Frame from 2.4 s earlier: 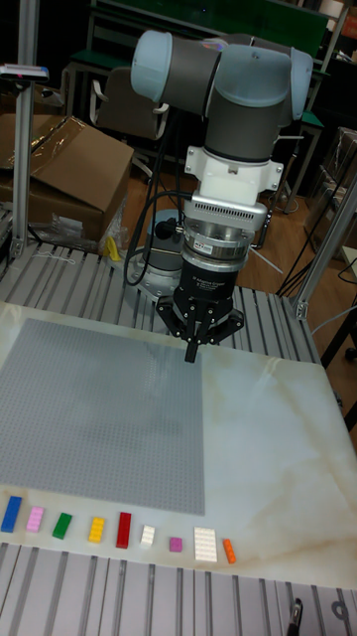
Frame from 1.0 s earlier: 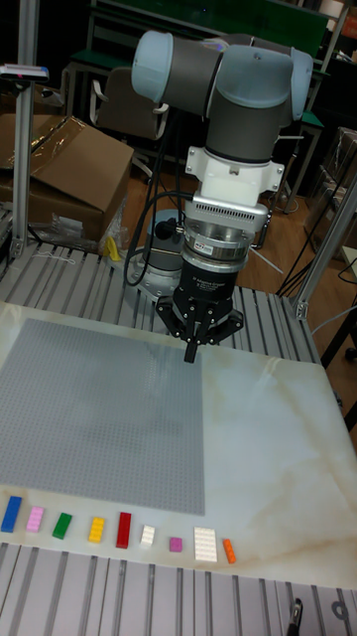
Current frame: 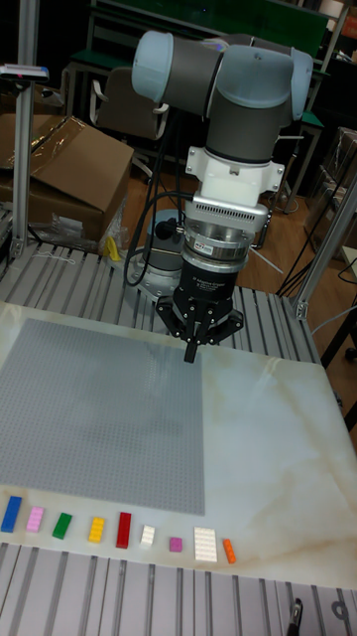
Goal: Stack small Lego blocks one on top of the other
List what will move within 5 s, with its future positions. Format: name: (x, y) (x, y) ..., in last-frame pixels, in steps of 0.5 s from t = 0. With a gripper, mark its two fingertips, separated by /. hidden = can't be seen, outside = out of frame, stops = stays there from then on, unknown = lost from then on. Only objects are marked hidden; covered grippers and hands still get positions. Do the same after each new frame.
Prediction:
black two-finger gripper: (186, 361)/(191, 362) (186, 361)/(191, 362) (186, 361)/(190, 362) (186, 362)/(190, 363) (185, 369)/(190, 370) (181, 381)/(186, 382) (173, 380)/(178, 381) (168, 380)/(172, 382) (173, 384)/(178, 385) (172, 388)/(177, 389) (170, 390)/(174, 392)

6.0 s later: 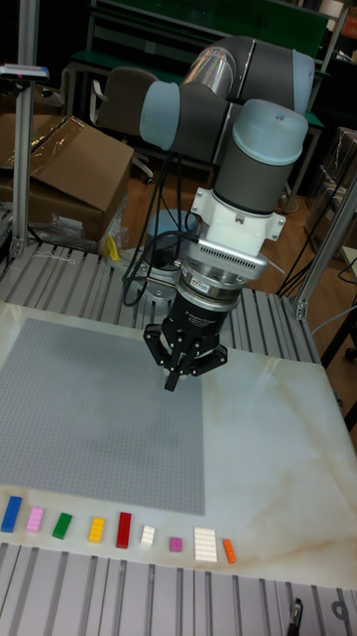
black two-finger gripper: (167, 389)/(171, 391) (159, 389)/(164, 391) (152, 389)/(157, 391) (146, 389)/(151, 390) (147, 388)/(152, 390) (152, 383)/(156, 385) (154, 382)/(159, 383) stops

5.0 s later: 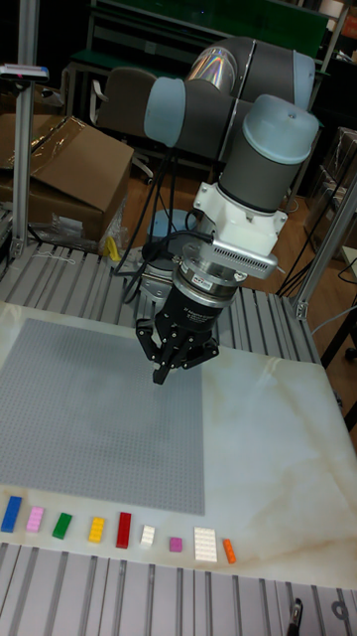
black two-finger gripper: (156, 382)/(160, 383) (155, 381)/(160, 383) (155, 381)/(159, 383) (153, 379)/(157, 381) (150, 377)/(155, 378) (148, 374)/(152, 376) (146, 373)/(150, 374) (143, 371)/(148, 372) (122, 369)/(127, 370) (89, 366)/(94, 367) (56, 363)/(61, 364)

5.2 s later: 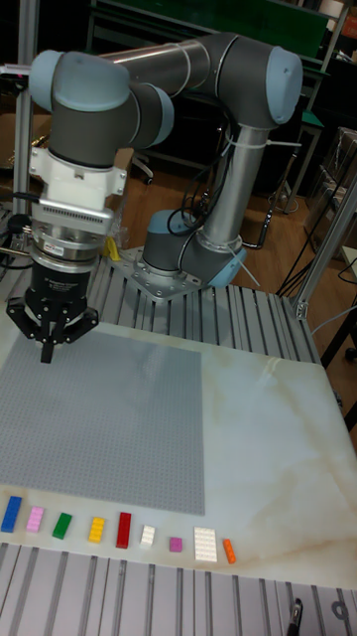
black two-finger gripper: (43, 362)/(48, 363) (38, 370)/(43, 371) (33, 378)/(38, 379) (12, 415)/(17, 416) outside outside outside outside outside outside outside

